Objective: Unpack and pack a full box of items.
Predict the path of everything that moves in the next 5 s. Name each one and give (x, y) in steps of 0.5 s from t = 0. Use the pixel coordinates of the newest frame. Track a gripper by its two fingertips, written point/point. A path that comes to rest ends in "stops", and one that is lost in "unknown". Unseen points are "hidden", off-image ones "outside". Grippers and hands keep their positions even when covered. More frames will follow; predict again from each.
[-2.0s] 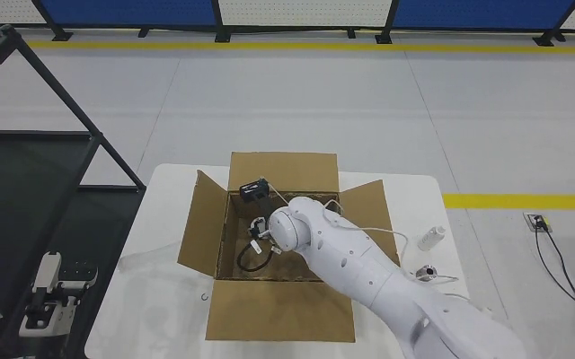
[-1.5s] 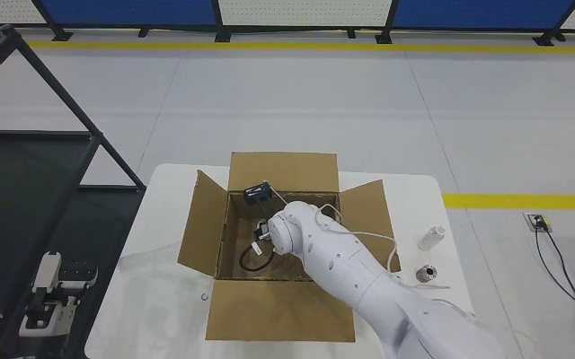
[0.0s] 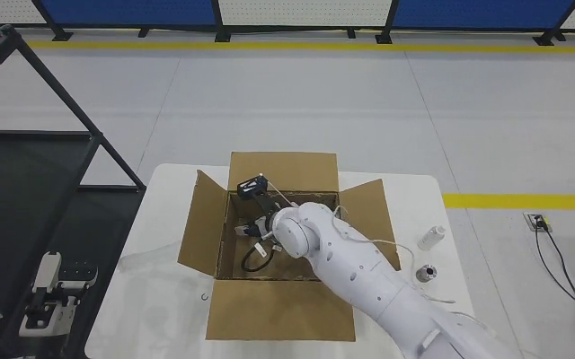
small metal cylinder: (426, 273) hidden hidden hidden (426, 273) (426, 273) (428, 266) (426, 235) (364, 227) (302, 219) hidden
robot's right gripper: (235, 231)/(277, 209) (263, 223)/(315, 200) (364, 208)/(419, 211) (416, 239)/(464, 264) (411, 260)/(460, 286) (411, 260)/(452, 282) (426, 259)/(437, 265) (441, 220)/(454, 227) (385, 195)/(400, 195) (291, 209)/(303, 202) (268, 242)/(278, 233)

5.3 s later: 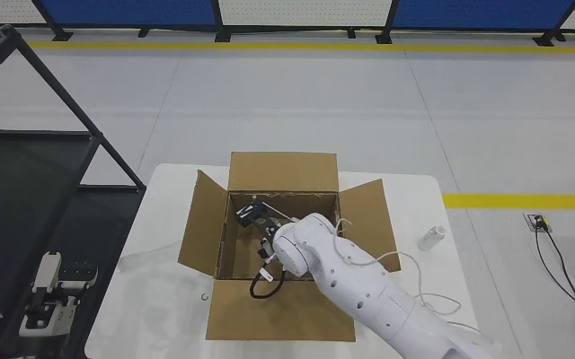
small white bottle: (431, 238) (431, 238) (431, 238) (431, 238) hidden hidden (431, 238) (431, 238) hidden (426, 219) (366, 199)
robot's right gripper: (263, 245)/(272, 238) (264, 247)/(273, 240) (259, 250)/(282, 234) (262, 234)/(298, 214) (314, 192)/(370, 187) (410, 193)/(463, 218) (417, 220)/(466, 252) (419, 216)/(465, 248) (435, 224)/(450, 235) (442, 203)/(452, 212) (385, 168)/(398, 173)

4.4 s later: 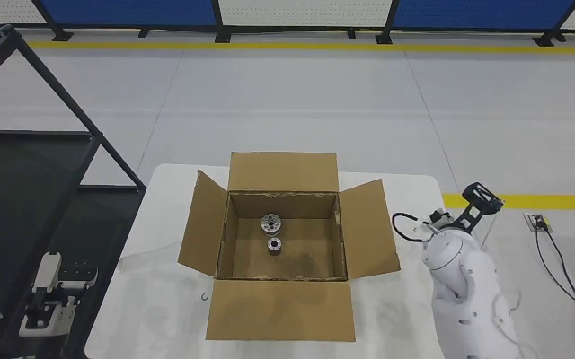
small white bottle: (438, 223) (378, 203) (324, 204) (297, 225) (294, 228) stops
robot's left gripper: (82, 264)/(50, 254) (82, 264)/(50, 254) (82, 264)/(50, 254) (82, 264)/(50, 254) (82, 264)/(50, 254) (82, 264)/(50, 254) (82, 264)/(50, 254) (97, 264)/(77, 260) (114, 251)/(108, 243) (175, 232)/(192, 227) (209, 242)/(237, 243)
robot's right gripper: (442, 210)/(452, 219) (407, 170)/(420, 176) (308, 196)/(322, 193) (285, 219)/(297, 213) (286, 224)/(297, 219) (280, 226)/(302, 218) (274, 221)/(307, 211) (277, 222)/(326, 204) (286, 211)/(330, 197) (379, 197)/(400, 195) (374, 203)/(397, 210)

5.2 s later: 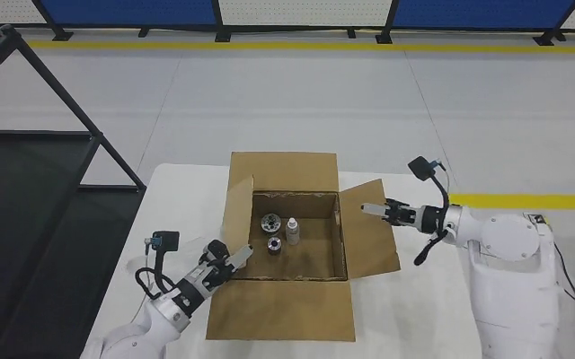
robot's left gripper: (221, 246)/(251, 247) (232, 251)/(264, 252) (231, 255)/(262, 254) (231, 257)/(262, 256) (228, 255)/(259, 251) (219, 251)/(246, 251) (171, 264)/(192, 267) (177, 272)/(201, 278) (184, 299)/(206, 317) (201, 321)/(221, 348) (213, 319)/(230, 350)
robot's right gripper: (362, 207)/(383, 209) (330, 215)/(341, 215) (308, 223)/(325, 219) (302, 240)/(322, 225) (297, 246)/(320, 229) (300, 239)/(320, 223) (308, 217)/(327, 209) (323, 171)/(345, 175) (326, 154)/(350, 165) (320, 161)/(338, 174) (326, 158)/(340, 167)

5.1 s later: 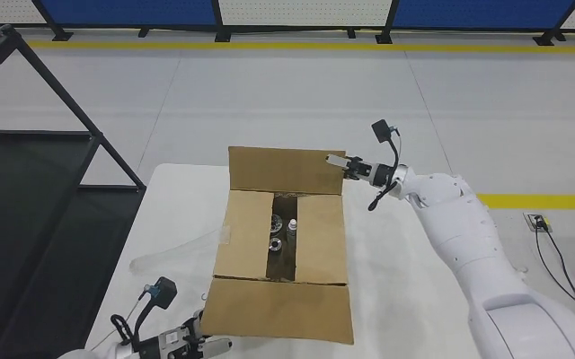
robot's left gripper: (214, 315)/(230, 346) (220, 286)/(237, 319) (225, 252)/(254, 266) (225, 248)/(255, 259) (223, 234)/(259, 240) (230, 228)/(270, 234) (231, 225)/(272, 232) (171, 212)/(197, 202) (137, 219)/(152, 203) (135, 227)/(153, 207) (140, 228)/(158, 208)
robot's right gripper: (327, 158)/(340, 166) (323, 165)/(335, 162) (317, 190)/(331, 181) (313, 193)/(329, 187) (301, 201)/(324, 204) (303, 196)/(323, 210) (303, 203)/(319, 220) (316, 209)/(325, 226) (323, 210)/(330, 225) stops

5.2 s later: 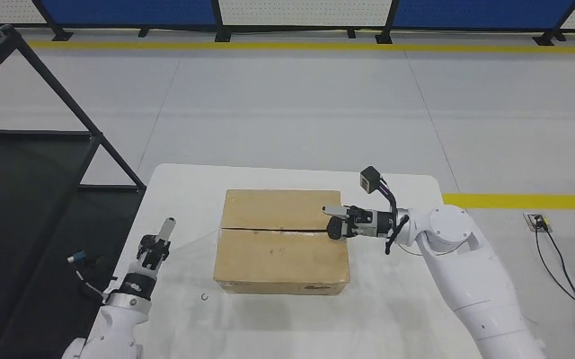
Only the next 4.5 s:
clear tape strip: (176, 252) (176, 252) (175, 251) (164, 241) (143, 222) (143, 206) (144, 198) (140, 200) (145, 193) (157, 187)
robot's left gripper: (154, 239)/(171, 218) (183, 269)/(195, 246) (197, 259)/(196, 228) (189, 239)/(175, 209) (171, 220)/(154, 192) (170, 204)/(156, 176) (171, 201)/(161, 176) (163, 206)/(159, 186) (163, 197)/(162, 174) (166, 194)/(171, 174)

